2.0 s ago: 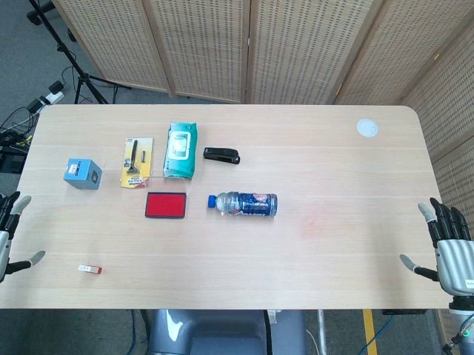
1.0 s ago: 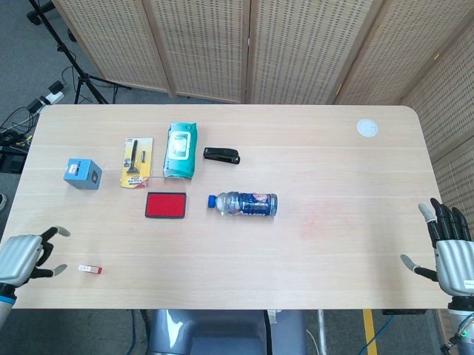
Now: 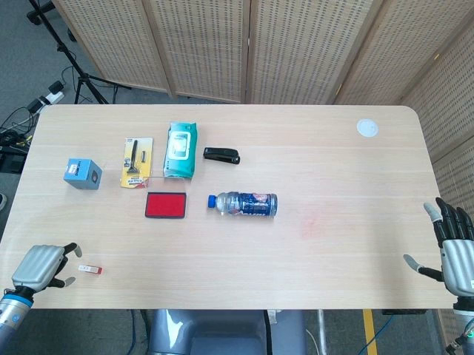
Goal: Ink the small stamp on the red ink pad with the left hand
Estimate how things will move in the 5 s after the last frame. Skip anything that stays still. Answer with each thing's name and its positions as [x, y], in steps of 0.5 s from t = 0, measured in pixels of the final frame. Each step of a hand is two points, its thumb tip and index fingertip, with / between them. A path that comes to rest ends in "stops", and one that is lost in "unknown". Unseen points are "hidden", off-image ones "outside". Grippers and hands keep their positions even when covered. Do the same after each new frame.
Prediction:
small white and red stamp: [90, 269] [90, 269] [90, 269] [90, 269] [91, 268] [96, 260] [124, 221] [156, 203] stops
left robot hand: [74, 278]/[81, 256] [76, 276]/[81, 258] [82, 275]/[87, 260] [85, 271]/[88, 264] [84, 271]/[86, 265] [89, 264]/[90, 257] [116, 224]/[118, 216] [151, 207]/[153, 199] [153, 207]/[156, 198] stops
right robot hand: [404, 255]/[425, 203] [406, 254]/[427, 203] [406, 255]/[427, 203] [407, 254]/[428, 203] [407, 254]/[428, 203] [405, 255]/[427, 203] [407, 252]/[428, 200] [410, 248]/[433, 197] [411, 247]/[435, 196] stops

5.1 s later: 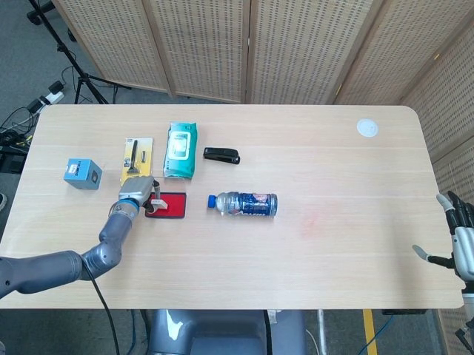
small white and red stamp: [159, 204] [160, 205] [159, 204] [153, 203] [136, 206] [109, 217] [101, 218] [104, 220] [106, 220] stops
left robot hand: [156, 208]/[158, 199] [157, 209]/[159, 199] [156, 208]/[158, 199] [149, 207]/[151, 198] [131, 209]/[134, 200] [102, 220]/[105, 211] [95, 222]/[98, 213] [98, 223]/[101, 214] [100, 222]/[103, 213] [102, 221]/[106, 210] [104, 224]/[110, 213]
right robot hand: [413, 246]/[438, 195] [412, 247]/[436, 196] [412, 247]/[435, 196] [411, 248]/[434, 197] [408, 249]/[431, 198] [405, 249]/[426, 198] [404, 250]/[424, 199] [404, 251]/[423, 200] [405, 250]/[425, 199] stops

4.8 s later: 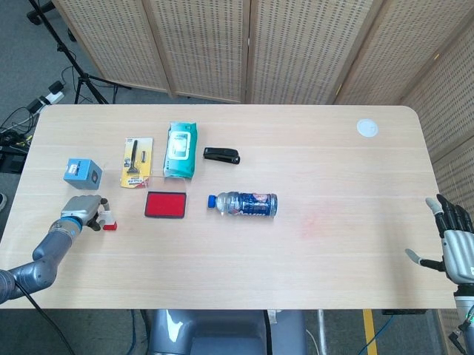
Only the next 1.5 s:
left robot hand: [103, 223]/[107, 210] [105, 227]/[111, 216] [103, 227]/[108, 209] [102, 223]/[107, 177]

